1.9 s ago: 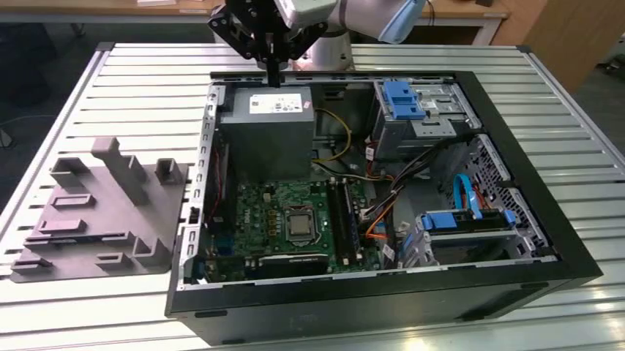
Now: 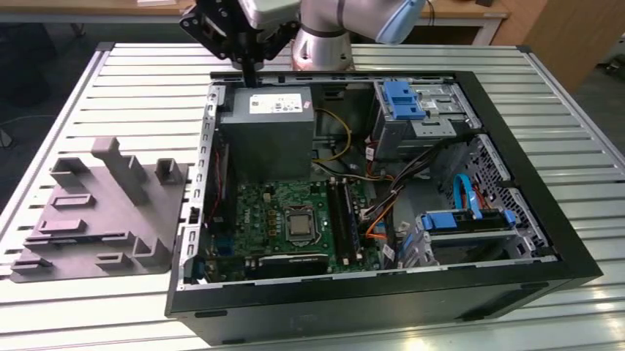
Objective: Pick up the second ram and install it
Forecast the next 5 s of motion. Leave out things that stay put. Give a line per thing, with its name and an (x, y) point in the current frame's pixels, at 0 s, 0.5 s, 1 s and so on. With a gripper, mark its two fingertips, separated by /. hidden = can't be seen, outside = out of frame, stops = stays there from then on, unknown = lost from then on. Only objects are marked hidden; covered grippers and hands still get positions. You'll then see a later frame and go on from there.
gripper: (256, 92)/(255, 92) (245, 92)/(244, 92) (232, 93)/(232, 93) (219, 93)/(218, 93) (205, 94)/(205, 94) (191, 94)/(190, 94) (176, 95)/(175, 95) (159, 96)/(159, 96) (143, 96)/(142, 96) (126, 97)/(126, 97) (109, 98)/(108, 98)

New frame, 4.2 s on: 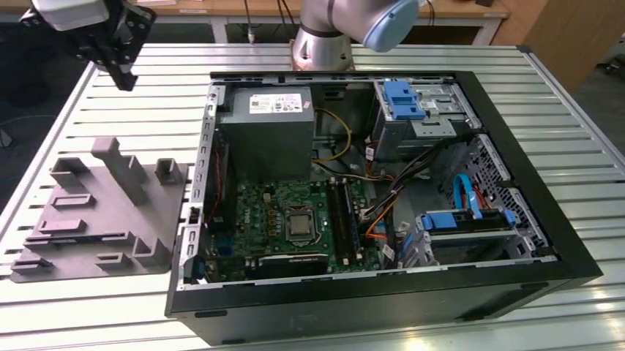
gripper: (136, 96)/(136, 96) (119, 97)/(118, 97) (103, 98)/(102, 98) (89, 99)/(88, 99) (77, 101)/(76, 101) (72, 101)/(71, 101) (71, 102)/(71, 102) (71, 106)/(70, 106) (70, 111)/(69, 111) (68, 116)/(68, 116) (66, 121)/(66, 121)

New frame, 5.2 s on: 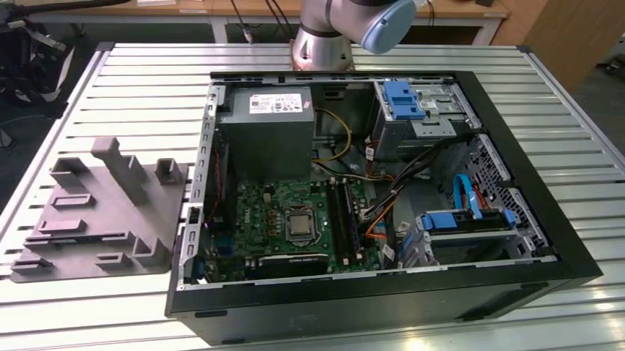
gripper: (66, 124)/(65, 124) (64, 130)/(64, 130) (63, 138)/(63, 138) (63, 146)/(62, 146) (62, 154)/(61, 154) (62, 163)/(62, 163) (63, 171)/(62, 171) (64, 179)/(64, 179) (66, 187)/(65, 187) (67, 192)/(66, 192) (67, 197)/(67, 197)

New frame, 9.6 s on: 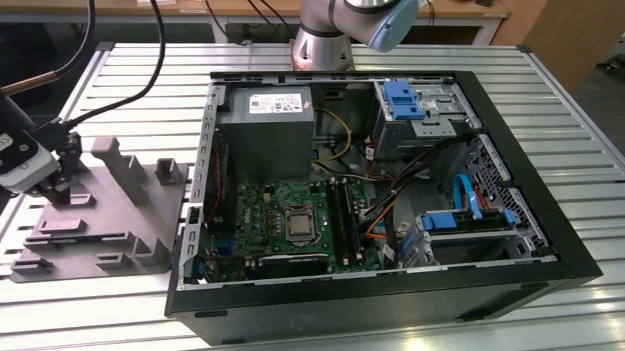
gripper: (73, 208)/(72, 208) (73, 209)/(73, 209) (74, 210)/(74, 210) (75, 211)/(74, 211) (75, 212)/(75, 213) (76, 213)/(75, 214) (76, 215)/(76, 215) (77, 216)/(76, 216) stops

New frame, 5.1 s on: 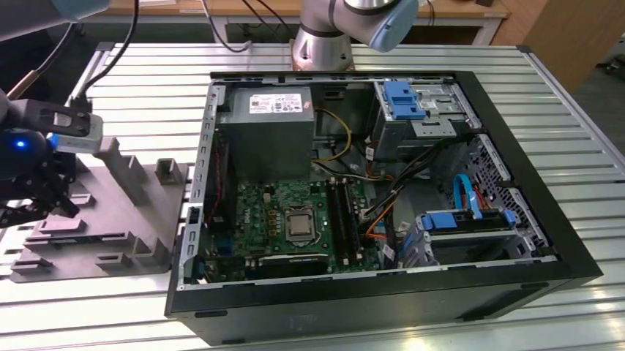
gripper: (78, 220)/(78, 220) (79, 221)/(78, 222) (79, 223)/(79, 223) (79, 224)/(79, 224) (79, 225)/(79, 225) (81, 226)/(81, 226) (80, 228)/(80, 228) (79, 232)/(79, 233) (76, 234)/(76, 234) (74, 237)/(73, 237) (75, 239)/(75, 239)

